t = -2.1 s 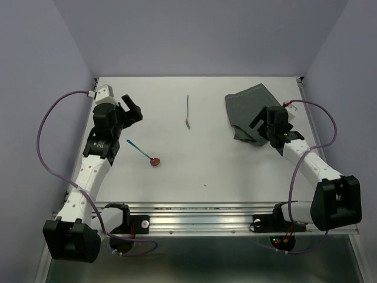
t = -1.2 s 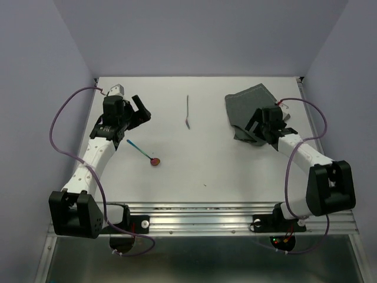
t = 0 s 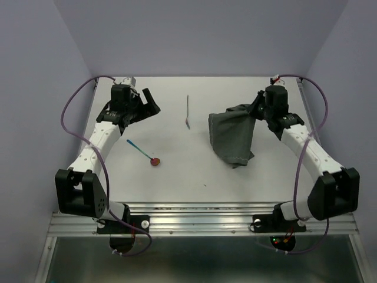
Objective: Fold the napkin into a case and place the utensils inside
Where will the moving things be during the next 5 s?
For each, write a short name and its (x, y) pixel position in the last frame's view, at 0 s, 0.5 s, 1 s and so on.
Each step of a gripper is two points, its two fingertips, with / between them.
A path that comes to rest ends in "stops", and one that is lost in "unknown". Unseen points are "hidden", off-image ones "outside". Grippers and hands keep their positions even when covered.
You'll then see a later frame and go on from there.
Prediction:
dark grey napkin: (233, 134) (236, 136) (238, 138) (241, 140) (239, 136) (234, 132) (220, 129) (217, 129) (216, 129) (215, 129) (216, 118)
robot's left gripper: (143, 116)/(160, 110) (182, 133)/(197, 132) (204, 144)/(215, 143) (217, 146)/(218, 146) (220, 125)/(220, 125) (214, 110)/(214, 110) (192, 103)/(192, 103) (188, 106)/(188, 106) (188, 105)/(188, 105) (187, 107)/(187, 107) (188, 93)/(188, 93)
robot's right gripper: (249, 107)/(250, 107) (251, 119)/(263, 126) (258, 130)/(272, 138) (257, 130)/(272, 138) (256, 133)/(271, 142) (244, 152)/(257, 160) (242, 148)/(255, 155) (241, 154)/(250, 157) (244, 153)/(251, 157) (241, 150)/(244, 151) (246, 123)/(246, 123)

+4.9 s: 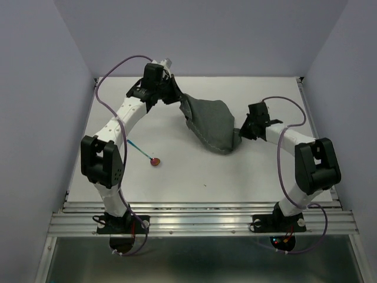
dark grey napkin: (211, 123) (250, 80) (243, 110) (242, 118) (249, 114) (245, 125) (239, 140) (236, 146) (234, 140) (233, 141) (229, 142)
thin metal fork: (187, 113) (187, 113) (187, 113) (185, 113) hidden hidden hidden (185, 113) (185, 113) (185, 113) (179, 113)
robot's left gripper: (186, 98)/(186, 98) (201, 51)/(201, 51) (194, 94)/(194, 94) (189, 96)/(189, 96) (176, 85)/(176, 85) (184, 91)/(184, 91) (199, 109)/(199, 109) (199, 104)/(199, 104) (197, 100)/(197, 100) (192, 105)/(192, 105) (193, 109)/(193, 109)
robot's right gripper: (241, 133)/(241, 133) (291, 48)/(291, 48) (303, 95)/(303, 95) (316, 88)/(316, 88) (364, 78)/(364, 78) (355, 93)/(355, 93) (298, 107)/(298, 107) (290, 99)/(290, 99) (285, 96)/(285, 96) (284, 103)/(284, 103) (280, 103)/(280, 103)

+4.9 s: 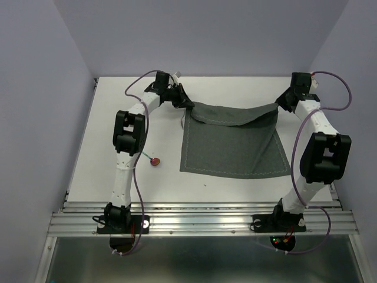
dark grey napkin: (233, 141) (218, 142) (208, 141) (209, 141) (209, 141) (209, 141) (209, 141) (214, 134) (219, 121) (217, 125) (216, 127)
thin metal fork: (184, 113) (165, 114) (151, 116) stops
robot's left gripper: (194, 105)/(194, 105) (178, 116)/(178, 116) (163, 111)/(163, 111) (164, 113)/(171, 110) (164, 125)/(171, 122) (168, 118)/(175, 115) (171, 115)/(171, 115) (177, 98)/(177, 98) (176, 79)/(176, 79) (179, 79)/(179, 79) (174, 98)/(174, 98)
robot's right gripper: (281, 103)/(281, 103) (256, 114)/(256, 114) (253, 115)/(253, 115) (254, 115)/(254, 115) (253, 116)/(253, 116) (253, 116)/(253, 116) (253, 116)/(253, 116) (269, 100)/(269, 100) (290, 84)/(290, 84) (289, 85)/(297, 94) (268, 97)/(276, 104)

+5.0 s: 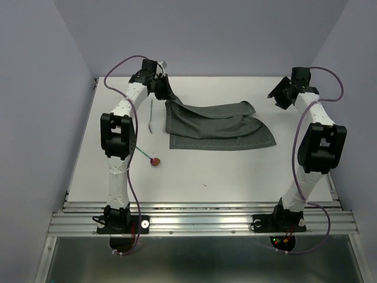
dark grey napkin: (216, 127) (212, 124) (211, 124) (211, 124) (212, 121) (218, 107) (215, 105) (231, 93) (223, 99) (221, 124) (221, 134)
robot's left gripper: (174, 98)/(174, 98) (171, 91)/(171, 91) (173, 92)/(173, 92) (174, 93)/(174, 93) (174, 93)/(174, 93) (171, 62)/(171, 62) (169, 66)/(169, 66) (160, 53)/(160, 53) (139, 54)/(139, 54) (167, 76)/(167, 76) (179, 93)/(179, 93)
robot's right gripper: (268, 97)/(276, 104) (262, 121)/(272, 126) (255, 120)/(263, 124) (245, 106)/(252, 109) (251, 108)/(251, 108) (281, 84)/(281, 84) (275, 99)/(275, 99) (315, 55)/(315, 55) (339, 61)/(339, 61) (300, 78)/(300, 78) (276, 99)/(276, 99)

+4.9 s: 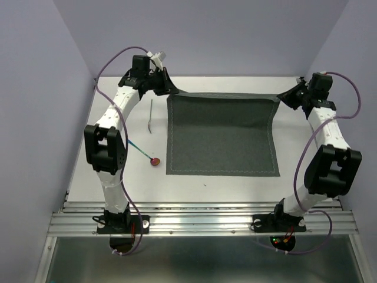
dark grey napkin: (221, 134) (221, 131) (221, 132) (220, 139) (221, 143) (221, 144) stops
robot's left gripper: (177, 91)/(177, 91) (182, 89)/(182, 89) (179, 95)/(179, 95) (172, 117)/(172, 117) (177, 140)/(177, 140) (175, 143)/(175, 143) (178, 146)/(178, 146) (177, 148)/(177, 148) (168, 149)/(181, 149) (169, 151)/(179, 151) (167, 160)/(173, 159)
robot's right gripper: (281, 95)/(281, 95) (271, 92)/(271, 92) (270, 102)/(270, 102) (270, 125)/(270, 125) (273, 144)/(273, 144) (274, 150)/(274, 150) (276, 151)/(276, 151) (276, 152)/(276, 152) (277, 153)/(277, 153) (277, 155)/(277, 155) (277, 156)/(277, 156)

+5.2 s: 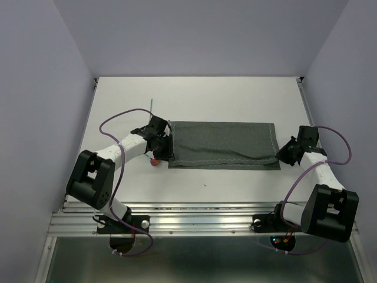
robot's left gripper: (169, 159)/(174, 159) (171, 163)/(173, 163) (170, 162)/(170, 162) (173, 155)/(173, 155) (172, 157)/(172, 157) (168, 163)/(172, 162) (175, 148)/(182, 148) (182, 145)/(187, 145) (178, 148)/(183, 148) (181, 135)/(187, 134) (198, 132)/(200, 132)
robot's right gripper: (277, 156)/(277, 156) (277, 156)/(277, 156) (277, 156)/(277, 156) (280, 154)/(280, 154) (283, 157)/(283, 157) (281, 158)/(286, 164) (281, 152)/(287, 158) (279, 149)/(281, 150) (272, 146)/(274, 147) (257, 128)/(258, 129) (216, 127)/(216, 127)

